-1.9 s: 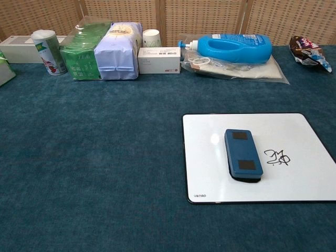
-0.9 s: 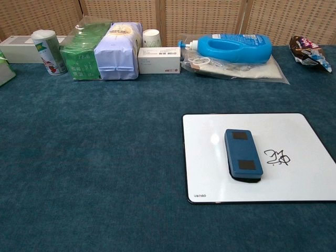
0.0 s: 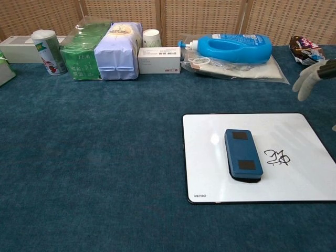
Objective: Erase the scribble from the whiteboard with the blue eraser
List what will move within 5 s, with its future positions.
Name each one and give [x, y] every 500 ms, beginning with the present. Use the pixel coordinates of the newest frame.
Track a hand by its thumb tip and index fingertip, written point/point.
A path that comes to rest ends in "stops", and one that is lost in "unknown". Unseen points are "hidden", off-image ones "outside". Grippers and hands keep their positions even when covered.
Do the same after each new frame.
blue eraser: [244, 155] [244, 155] [244, 155] [244, 155] [245, 154] [242, 147] [238, 142] stops
right robot hand: [333, 129]/[301, 100] [302, 141]/[267, 117] [277, 133]/[246, 122] [259, 131]/[235, 130] [262, 131]/[237, 131] [278, 127]/[253, 127] [292, 117]/[262, 112] [290, 130]/[251, 111] [283, 148]/[240, 116] [270, 149]/[236, 119] [270, 151]/[237, 123]

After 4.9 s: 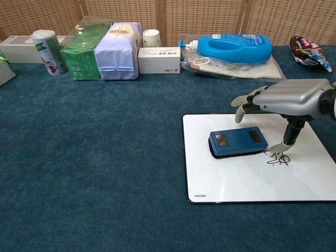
blue eraser: [238, 142] [238, 142] [238, 142] [238, 142] [238, 142] [237, 142] [236, 138] [237, 122] [245, 118] [254, 136] [262, 150]
right robot hand: [270, 151]/[237, 122] [266, 152]/[236, 126] [262, 153]/[235, 129] [258, 152]/[232, 129] [256, 153]/[232, 130] [254, 152]/[232, 130] [252, 148]/[232, 126] [253, 133]/[235, 110] [261, 129]/[244, 106] [270, 148]/[250, 124] [280, 161]/[257, 137]

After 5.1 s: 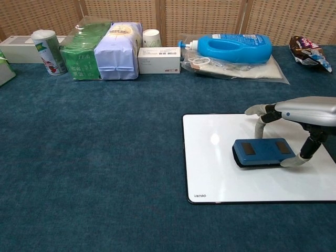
blue eraser: [264, 153] [267, 155] [281, 135] [271, 150] [281, 152] [282, 148] [268, 152] [285, 135] [279, 144] [281, 156] [298, 148]
right robot hand: [281, 164]/[258, 140] [284, 165]/[262, 141] [298, 145]/[278, 123] [288, 160]/[267, 137] [298, 162]/[276, 138] [299, 158]/[278, 134] [285, 161]/[264, 138] [301, 145]/[281, 122] [296, 154]/[275, 131] [299, 167]/[277, 143] [316, 158]/[293, 134]

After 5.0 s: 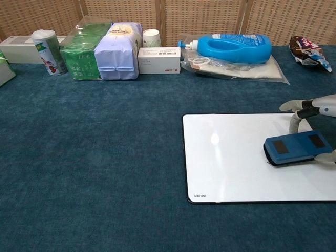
blue eraser: [298, 148] [280, 162] [280, 159] [293, 124] [284, 129] [293, 141] [292, 141] [292, 141] [290, 140] [285, 133] [276, 135]
right robot hand: [316, 158]/[293, 134] [298, 172]/[275, 147] [298, 169]/[276, 144] [309, 134]/[290, 111] [301, 139]/[281, 115] [310, 151]/[290, 128] [311, 149]/[281, 119] [313, 149]/[288, 125] [310, 147]/[289, 126] [305, 142]/[287, 120] [296, 145]/[277, 122]

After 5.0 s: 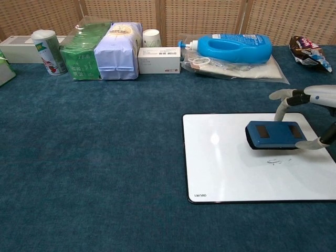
blue eraser: [276, 135] [274, 162] [282, 151] [278, 154] [276, 157] [285, 140] [283, 137] [275, 157] [281, 160] [297, 140] [274, 153]
right robot hand: [296, 145]/[277, 122] [295, 170]/[272, 146] [301, 159]/[280, 136] [299, 162]/[277, 139] [296, 165]/[274, 142] [304, 148]/[284, 125] [302, 145]/[283, 123] [294, 166]/[273, 142] [300, 170]/[279, 145] [314, 149]/[295, 125] [293, 161]/[272, 138]

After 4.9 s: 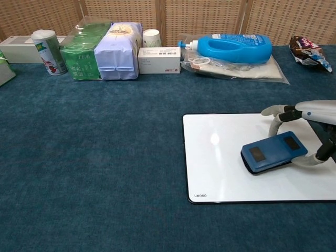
blue eraser: [274, 153] [278, 153] [298, 124] [302, 123] [288, 146] [279, 158] [280, 160] [278, 160] [278, 160] [277, 159] [269, 159]
right robot hand: [292, 161]/[271, 138] [296, 162]/[277, 139] [314, 133]/[297, 111] [318, 132]/[301, 109] [305, 154]/[287, 131] [297, 167]/[277, 143] [299, 169]/[278, 145] [299, 168]/[276, 145] [300, 168]/[276, 145] [298, 167]/[276, 144] [290, 167]/[268, 144]

